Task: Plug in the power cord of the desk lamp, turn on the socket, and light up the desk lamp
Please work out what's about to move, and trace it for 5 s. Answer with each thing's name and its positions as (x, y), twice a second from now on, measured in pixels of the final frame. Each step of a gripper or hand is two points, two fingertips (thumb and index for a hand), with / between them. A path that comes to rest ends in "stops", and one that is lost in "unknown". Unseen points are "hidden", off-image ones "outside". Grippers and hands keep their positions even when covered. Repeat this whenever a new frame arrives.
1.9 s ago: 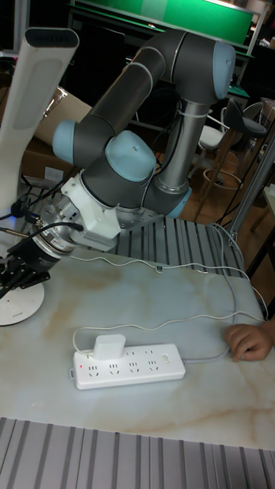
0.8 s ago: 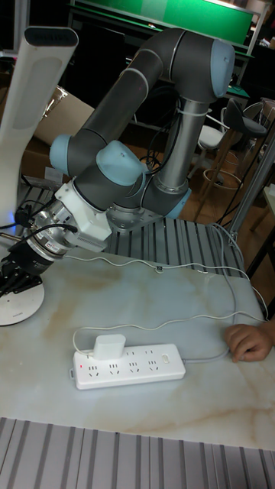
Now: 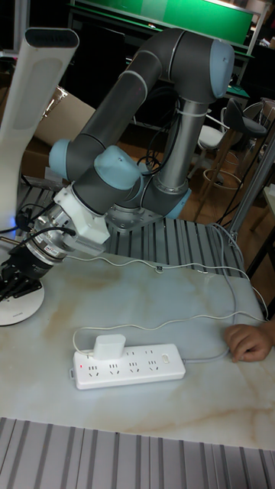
black two-finger gripper: (0, 298)/(0, 302) (0, 299)/(0, 303) (0, 299)/(0, 303) (0, 300)/(0, 304) (0, 297)/(0, 300) (0, 292)/(0, 296) (0, 287)/(0, 291) (0, 281)/(0, 286) (0, 283)/(0, 287) (0, 288)/(0, 292) (0, 290)/(0, 294)

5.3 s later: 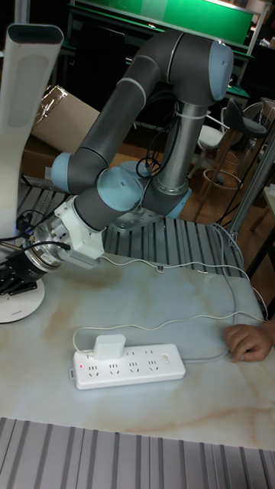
black two-finger gripper: (0, 291)/(0, 295) (0, 296)/(1, 300) (0, 301)/(1, 305) (6, 301)/(8, 304) (13, 300)/(16, 303) (25, 296)/(29, 298) (40, 288)/(43, 290) (54, 280)/(58, 281) (79, 280)/(83, 281) (98, 285)/(102, 286) (103, 294)/(107, 295)
human hand: (241, 358)/(235, 361) (241, 358)/(234, 361) (241, 358)/(234, 361) (241, 358)/(234, 361) (241, 358)/(234, 361) (241, 358)/(234, 361) (240, 358)/(234, 361) (240, 358)/(234, 361) (240, 359)/(234, 362) (243, 359)/(236, 362) (248, 358)/(241, 361)

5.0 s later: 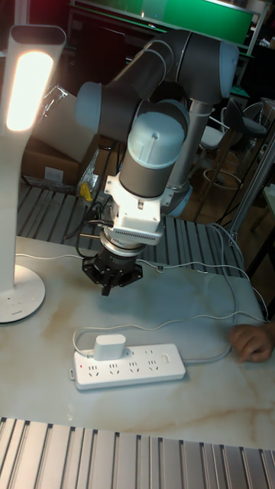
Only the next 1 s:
black two-finger gripper: (103, 294)/(107, 295) (112, 288)/(116, 289) (124, 279)/(128, 280)
human hand: (248, 358)/(241, 361) (259, 369)/(253, 372) (273, 383)/(266, 387)

